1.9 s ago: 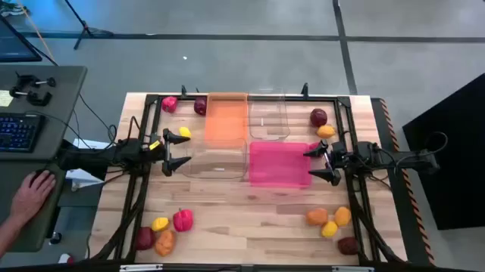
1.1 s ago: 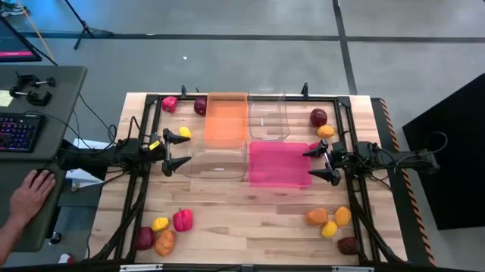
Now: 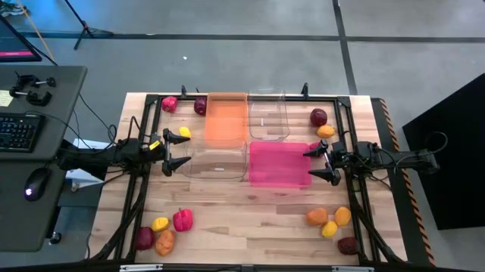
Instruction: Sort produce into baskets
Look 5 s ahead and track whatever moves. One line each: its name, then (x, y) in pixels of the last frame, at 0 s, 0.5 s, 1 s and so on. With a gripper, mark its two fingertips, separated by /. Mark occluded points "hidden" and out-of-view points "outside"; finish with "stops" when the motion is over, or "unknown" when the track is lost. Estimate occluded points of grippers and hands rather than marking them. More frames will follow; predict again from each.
robot's left gripper: (190, 140)/(191, 158) (190, 140)/(191, 158) (190, 140)/(191, 158) (190, 140)/(191, 158) (190, 140)/(191, 158) (190, 140)/(191, 158) (189, 139)/(188, 155) (187, 151)/(179, 166) (173, 195)/(187, 208) (164, 217)/(185, 222) (169, 218)/(190, 219)

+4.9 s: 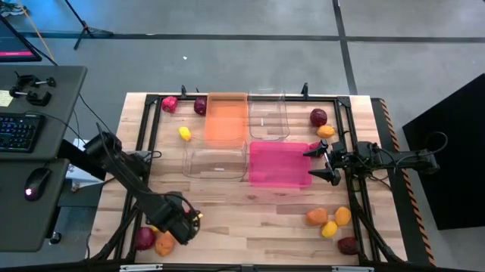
red bell pepper: (183, 220) (183, 220) hidden (198, 150) (209, 149) (210, 154) (213, 159) (217, 163) (221, 168) stops
robot's left gripper: (168, 219)/(189, 220) (174, 220)/(194, 220) (182, 218)/(195, 220) (193, 157)/(205, 161) (208, 142)/(218, 152) (211, 151)/(217, 162) (209, 151)/(217, 162) (218, 140)/(226, 153) (210, 98)/(220, 107) (216, 108)/(222, 119) (215, 106)/(220, 117)
robot's right gripper: (308, 171)/(303, 156) (308, 171)/(303, 156) (308, 171)/(303, 156) (308, 171)/(303, 156) (308, 171)/(303, 156) (308, 171)/(303, 156) (308, 171)/(303, 156) (321, 143)/(314, 133) (330, 112)/(339, 104) (321, 138)/(334, 137) (312, 144)/(321, 138)

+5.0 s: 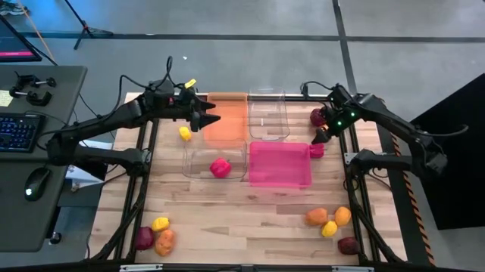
red bell pepper: (316, 150) (316, 150) (316, 150) (316, 150) (315, 150) (315, 138) (307, 123) (259, 141) (239, 153) (238, 160) (236, 168)
robot's left gripper: (215, 106)/(220, 117) (215, 106)/(220, 117) (214, 104)/(218, 117) (213, 101)/(218, 114) (212, 101)/(218, 114) (212, 100)/(218, 113) (212, 101)/(218, 114) (210, 106)/(215, 117) (210, 102)/(214, 112) (209, 101)/(214, 111) (173, 101)/(191, 106)
robot's right gripper: (312, 144)/(321, 138) (319, 150)/(324, 140) (320, 153)/(320, 140) (321, 160)/(320, 145) (316, 159)/(315, 145) (315, 154)/(315, 146) (309, 125)/(313, 117) (248, 154)/(247, 143) (237, 162)/(236, 151) (234, 160)/(234, 141) (247, 126)/(251, 108)

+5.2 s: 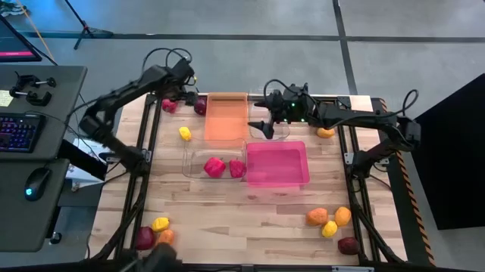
red bell pepper: (169, 104) (169, 104) (171, 105) (171, 107) (169, 95) (199, 125) (202, 142) (201, 154) (201, 158) stops
robot's left gripper: (169, 97)/(186, 102) (163, 101)/(179, 104) (162, 100)/(178, 104) (163, 104)/(178, 110) (162, 92)/(173, 96) (202, 118)/(212, 123) (202, 140)/(212, 149) (193, 138)/(207, 149) (193, 119)/(209, 128) (197, 118)/(212, 126) (202, 116)/(216, 126)
robot's right gripper: (248, 123)/(254, 106) (253, 134)/(259, 120) (252, 146)/(257, 131) (252, 147)/(257, 132) (252, 145)/(255, 127) (264, 138)/(266, 119) (263, 135)/(266, 117) (263, 135)/(266, 117) (279, 144)/(287, 130) (300, 115)/(317, 111) (310, 113)/(327, 111)

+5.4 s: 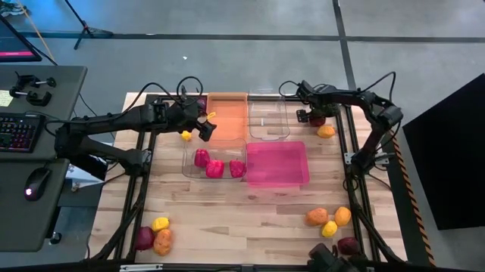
red onion: (317, 118) (306, 134) (295, 149) (284, 163) (280, 165) stops
robot's left gripper: (201, 115)/(215, 125) (199, 111)/(213, 123) (196, 109)/(211, 120) (197, 108)/(211, 119) (197, 108)/(211, 118) (197, 107)/(211, 118) (197, 108)/(211, 119) (197, 107)/(211, 118) (200, 104)/(213, 116) (194, 88)/(206, 102) (194, 96)/(206, 111)
robot's right gripper: (308, 120)/(324, 117) (309, 109)/(321, 107) (286, 152)/(293, 144) (281, 165)/(292, 155) (298, 182)/(304, 170) (313, 203)/(320, 190) (318, 221)/(317, 202) (313, 225)/(312, 207) (320, 212)/(320, 201) (290, 157)/(294, 147) (263, 117)/(270, 110)

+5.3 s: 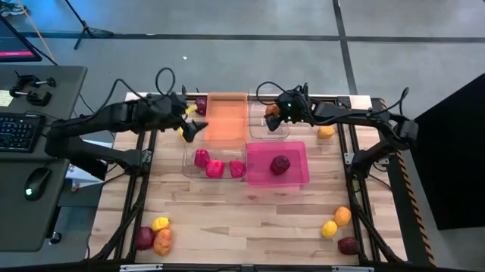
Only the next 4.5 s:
orange-brown potato: (274, 112) (270, 120) (267, 125) (274, 120) stops
orange-brown potato: (163, 242) (163, 242) (163, 242) (163, 242) (163, 242) (163, 244) (173, 233) (226, 165) (256, 113) (255, 102)
robot's left gripper: (196, 110)/(208, 124) (196, 130)/(207, 143) (184, 164)/(193, 178) (157, 227)/(174, 238) (154, 234)/(172, 243) (156, 239)/(174, 247) (167, 239)/(178, 243) (219, 156)/(230, 163) (257, 98)/(264, 107) (252, 91)/(261, 101)
robot's right gripper: (265, 116)/(274, 109) (262, 118)/(271, 110) (267, 107)/(277, 100) (282, 119)/(289, 109) (282, 125)/(288, 114) (282, 125)/(288, 114) (282, 125)/(288, 114) (281, 125)/(285, 113) (282, 111)/(286, 99) (287, 94)/(298, 86)

